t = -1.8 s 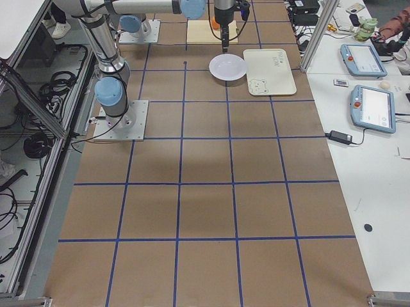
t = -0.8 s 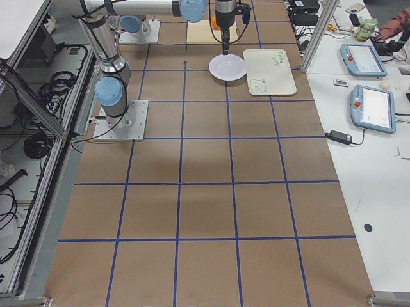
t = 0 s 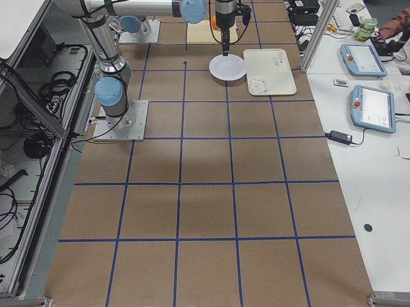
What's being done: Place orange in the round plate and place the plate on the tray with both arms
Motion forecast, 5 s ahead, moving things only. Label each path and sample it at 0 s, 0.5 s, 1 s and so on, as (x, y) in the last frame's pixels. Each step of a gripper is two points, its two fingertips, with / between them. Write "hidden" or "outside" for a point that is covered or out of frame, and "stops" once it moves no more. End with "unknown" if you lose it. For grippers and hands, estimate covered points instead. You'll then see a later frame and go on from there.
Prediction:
orange: (216, 24) (216, 24) (216, 24) (216, 24) (216, 24) hidden hidden hidden hidden (227, 63) (227, 64)
left gripper: outside outside outside outside (217, 26)/(216, 21) outside outside outside outside (229, 65)/(225, 61) outside

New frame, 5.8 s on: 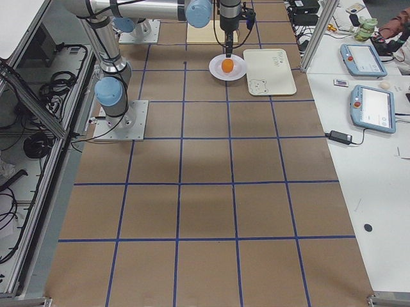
orange: (227, 65) (227, 65) (227, 65) hidden hidden hidden hidden hidden hidden hidden (231, 57)
right gripper: (229, 58)/(229, 52) (230, 69)/(229, 64) (230, 79)/(230, 74) (228, 82)/(228, 77) (227, 85)/(227, 78) (225, 83)/(225, 78) (224, 81)/(224, 77) (224, 79)/(224, 76) (224, 76)/(224, 73) (224, 73)/(224, 70) (224, 70)/(224, 67)

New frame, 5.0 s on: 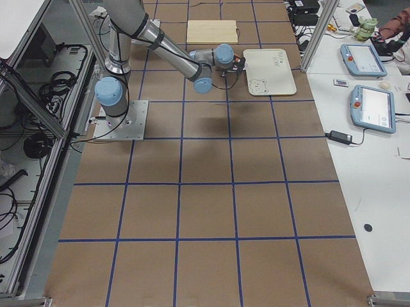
orange: (231, 58) (246, 53) (261, 49) (270, 48) (269, 54) (267, 60) stops
white round plate: (228, 60) (245, 57) (262, 54) (273, 54) (271, 60) (269, 65) stops
right gripper: (224, 70)/(224, 67) (239, 67)/(239, 65) (255, 65)/(255, 62) (265, 65)/(265, 62) (264, 71)/(264, 68) (263, 77)/(263, 74) (258, 78)/(259, 74) (252, 74)/(252, 69) (245, 71)/(246, 65) (238, 58)/(238, 53) (231, 45)/(230, 40)

